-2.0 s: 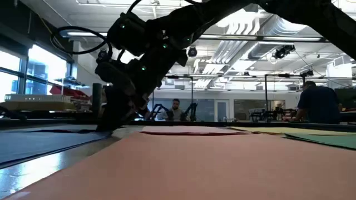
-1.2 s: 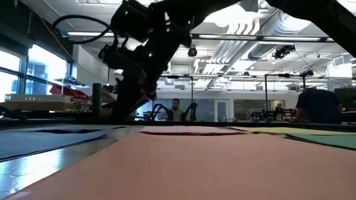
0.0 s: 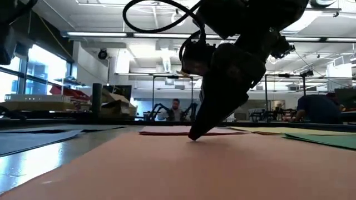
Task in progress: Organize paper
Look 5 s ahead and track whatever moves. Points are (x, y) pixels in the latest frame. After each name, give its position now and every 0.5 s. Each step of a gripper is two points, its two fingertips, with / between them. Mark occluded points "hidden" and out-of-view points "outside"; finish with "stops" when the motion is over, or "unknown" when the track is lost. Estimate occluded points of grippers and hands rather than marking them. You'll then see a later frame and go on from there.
dark grey paper stack: (67, 129) (67, 129) (67, 129) (70, 129) (77, 129) (78, 129) (79, 129) (80, 129) (80, 129) (90, 129) (91, 129)
left gripper: outside outside (59, 109)/(62, 109) (74, 120)/(78, 120) (93, 127)/(96, 128) (100, 127)/(103, 127) (102, 128)/(105, 128) (105, 126)/(109, 126) (103, 128)/(106, 128) (116, 129)/(119, 128) (117, 129)/(120, 128)
right gripper: (190, 138)/(194, 140) (185, 133)/(190, 135) (173, 122)/(178, 125) (164, 114)/(169, 117) (159, 110)/(164, 113) (177, 113)/(181, 114) (185, 128)/(189, 130) (188, 129)/(192, 131) stops

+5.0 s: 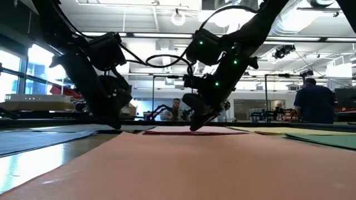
pinkish-red paper stack: (193, 131) (194, 131) (194, 131) (195, 131) (195, 131) (196, 131) (200, 131) (201, 131) stops
left gripper: (117, 129)/(120, 128) (139, 114)/(142, 113) (161, 99)/(164, 98) (183, 83)/(186, 83) (214, 108)/(217, 108) (240, 128)/(243, 128) (247, 132)/(250, 132) (248, 132)/(251, 132) (251, 132)/(255, 132) (249, 131)/(253, 131) (210, 131)/(214, 131)
right gripper: (190, 129)/(194, 131) (223, 122)/(227, 123) (256, 114)/(260, 115) (289, 106)/(293, 107) (313, 119)/(317, 120) (332, 130)/(336, 130) (332, 130)/(336, 130) (332, 131)/(336, 131) (337, 131)/(341, 131) (327, 130)/(331, 130) (295, 129)/(299, 130)

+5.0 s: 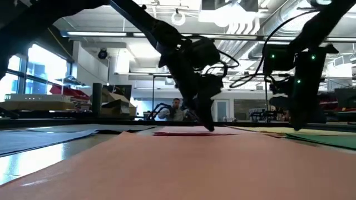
pinkish-red paper stack: (203, 131) (198, 131) (192, 131) (185, 131) stops
left gripper: (210, 131)/(214, 131) (203, 131)/(206, 130) (196, 123)/(199, 123) (177, 98)/(180, 98) (131, 68)/(140, 63) (74, 59)/(103, 38) (66, 65)/(89, 36) (66, 71)/(89, 41) (66, 76)/(90, 45) (66, 79)/(90, 48) (66, 79)/(90, 48)
right gripper: (295, 129)/(299, 130) (292, 131)/(296, 131) (296, 126)/(300, 127) (286, 111)/(290, 111) (282, 81)/(289, 88) (292, 37)/(311, 65) (290, 42)/(306, 73) (287, 44)/(304, 76) (284, 46)/(302, 78) stops

